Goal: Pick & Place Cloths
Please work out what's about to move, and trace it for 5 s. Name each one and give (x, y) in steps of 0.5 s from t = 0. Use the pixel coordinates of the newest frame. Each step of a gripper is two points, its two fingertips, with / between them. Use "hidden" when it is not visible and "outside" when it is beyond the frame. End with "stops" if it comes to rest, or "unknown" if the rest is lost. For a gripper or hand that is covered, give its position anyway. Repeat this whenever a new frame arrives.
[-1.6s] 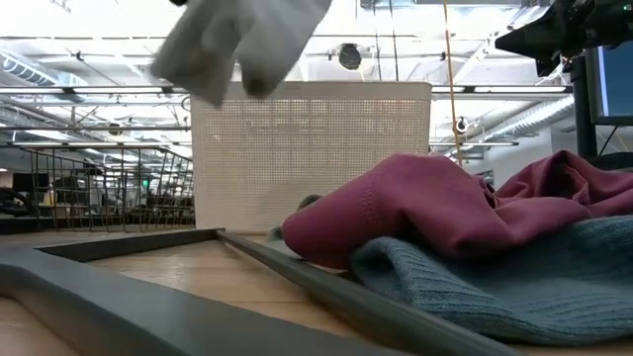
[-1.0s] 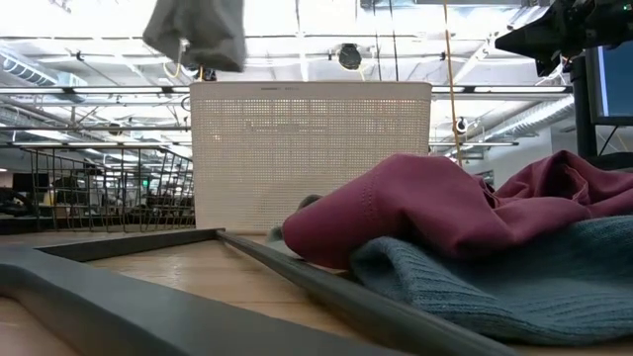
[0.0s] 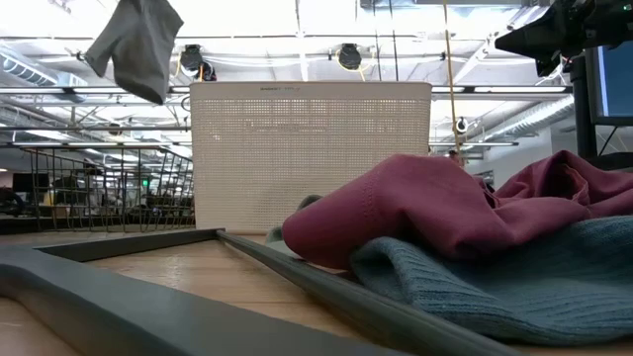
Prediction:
light grey cloth: (136, 47) (125, 101) (120, 148) (119, 166) (127, 173) (133, 184) (132, 196) (129, 205) (131, 211) stops
robot's left gripper: outside (147, 60)/(147, 60) (146, 115)/(146, 115) (138, 135)/(139, 135) (139, 139)/(140, 139) (140, 145)/(142, 145) (141, 169)/(150, 172) (126, 157)/(153, 163) (142, 103)/(167, 97) (181, 62)/(195, 51) (208, 48)/(215, 35)
robot's right gripper: (496, 45)/(496, 45) (496, 45)/(496, 45) (496, 45)/(496, 45) (497, 50)/(497, 50) (497, 50)/(497, 50) (497, 50)/(497, 50) (497, 50)/(497, 50) (497, 50)/(497, 50) (497, 50)/(497, 50) (497, 50)/(496, 50) (487, 96)/(487, 97)

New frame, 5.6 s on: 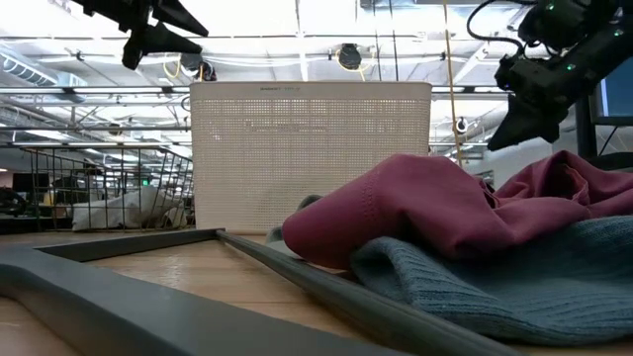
black cloth: hidden hidden hidden hidden hidden hidden (475, 180) (474, 154) (479, 112) (515, 103) (552, 135)
robot's left gripper: (204, 49)/(209, 33) (204, 49)/(209, 34) (204, 49)/(209, 34) (203, 50)/(209, 35) (203, 50)/(209, 35) (203, 50)/(209, 35) (203, 50)/(209, 34) (209, 35)/(214, 18) (216, 34)/(221, 16) stops
robot's right gripper: (488, 147)/(489, 147) (470, 138)/(475, 145) (459, 160)/(468, 163) (453, 186)/(463, 186) (455, 210)/(465, 206) (466, 227)/(471, 226) (466, 182)/(466, 182) (470, 127)/(470, 127) (473, 64)/(473, 65) (507, 69)/(507, 70) (546, 101)/(547, 102)

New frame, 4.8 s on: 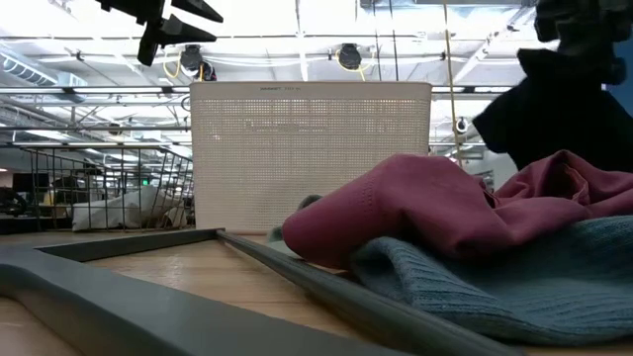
black cloth: (557, 125) (544, 150) (532, 176) (524, 191) stops
robot's right gripper: (548, 84)/(548, 85) (533, 138)/(534, 139) (513, 147)/(518, 155) (499, 124)/(504, 141) (539, 149)/(546, 164) (540, 152)/(550, 166) (560, 146)/(569, 152) (547, 179)/(557, 183) (554, 224)/(568, 227) (567, 237)/(577, 239) (555, 235)/(559, 235)

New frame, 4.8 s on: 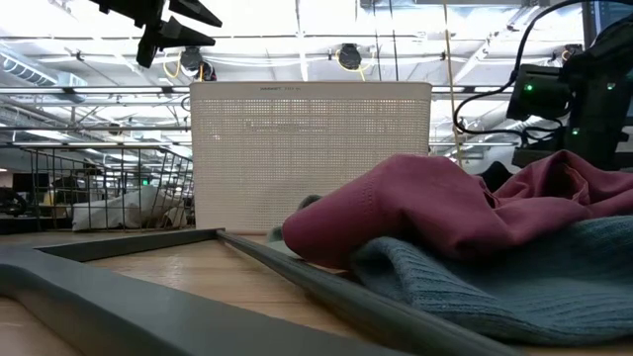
black cloth: (524, 191) (517, 192) (503, 175) (465, 116) (438, 44) (366, 22) (370, 19) (414, 13) (426, 21) (420, 34) (403, 31)
robot's left gripper: (217, 40)/(223, 24) (217, 40)/(223, 24) (217, 40)/(223, 23) (224, 10)/outside outside outside outside outside outside outside outside
robot's right gripper: (556, 235)/(564, 236) (536, 228)/(536, 228) (481, 155)/(481, 155) (449, 57)/(449, 57) outside outside outside outside outside outside outside

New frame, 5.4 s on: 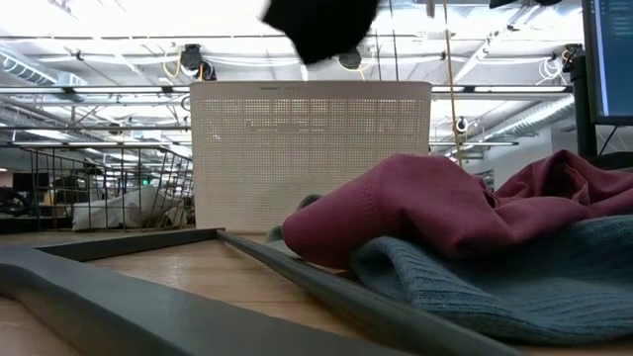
black cloth: (322, 13) (261, 28) (200, 43) (147, 67) (134, 122) (143, 171) (143, 178) (142, 180) (130, 188) (119, 196) (119, 196)
robot's left gripper: outside outside outside (149, 45)/(149, 45) (142, 104)/(142, 104) (150, 150)/(151, 150) (147, 158)/(162, 159) (145, 153)/(174, 148) (153, 121)/(175, 111) (202, 49)/(210, 26) (214, 7)/outside
robot's right gripper: outside outside outside outside outside outside outside outside outside outside (560, 55)/(540, 62)

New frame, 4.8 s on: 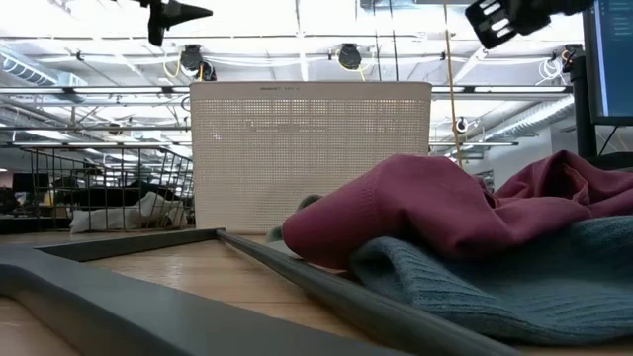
maroon cloth: (460, 208) (460, 208) (460, 208) (460, 208) (460, 208) (459, 210) (456, 196) (455, 127) (426, 63) (384, 15) (363, 13)
robot's left gripper: (213, 13)/outside (215, 1)/outside outside (226, 7)/outside (230, 5)/outside outside outside outside outside outside outside
robot's right gripper: (536, 17)/(518, 27) (583, 69)/(556, 78) (625, 95)/(544, 115) outside/(544, 142) (583, 151)/(517, 171) (551, 205)/(512, 215) (524, 219)/(519, 221) (477, 58)/(477, 59) outside outside outside

